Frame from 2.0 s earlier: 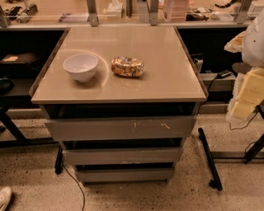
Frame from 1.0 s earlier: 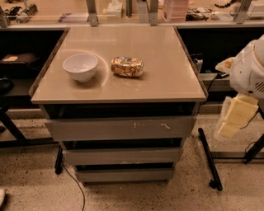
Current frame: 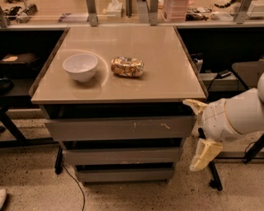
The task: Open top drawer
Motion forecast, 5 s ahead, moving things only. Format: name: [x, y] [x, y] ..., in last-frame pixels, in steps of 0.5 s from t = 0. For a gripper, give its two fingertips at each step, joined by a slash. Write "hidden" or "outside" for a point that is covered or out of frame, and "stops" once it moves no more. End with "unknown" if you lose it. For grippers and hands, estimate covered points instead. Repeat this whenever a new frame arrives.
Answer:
white gripper with yellow fingers: [184, 101]/[193, 169] [182, 101]/[194, 169] [173, 105]/[185, 168] [163, 110]/[172, 166] [159, 110]/[163, 161] [160, 109]/[162, 158] [160, 109]/[162, 157] [161, 105]/[161, 150] [159, 108]/[159, 143] [159, 115]/[158, 137] [159, 121]/[158, 139]

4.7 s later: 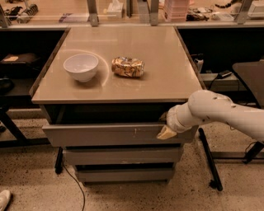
gray top drawer: [120, 125] [119, 127] [119, 128] [119, 129] [120, 129] [120, 129] [119, 130] [118, 134] [118, 137] [118, 138] [118, 139]
white gripper with yellow fingers: [159, 119]/[158, 138] [159, 122]/[158, 140] [160, 125]/[159, 143] [161, 127]/[160, 145] [162, 126]/[160, 145] [162, 124]/[162, 149] [165, 120]/[167, 165] [164, 132]/[166, 163] [164, 143]/[165, 160] [165, 138]/[170, 171] [167, 132]/[174, 182]

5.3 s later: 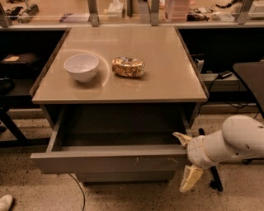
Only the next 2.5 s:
gray top drawer: [118, 139] [117, 145] [115, 150] [115, 153] [115, 155] [115, 155]
white gripper with yellow fingers: [173, 134]/[182, 191] [177, 144]/[181, 189] [178, 164]/[180, 184] [180, 169]/[182, 190] [181, 174]/[184, 194] [181, 174]/[184, 194]

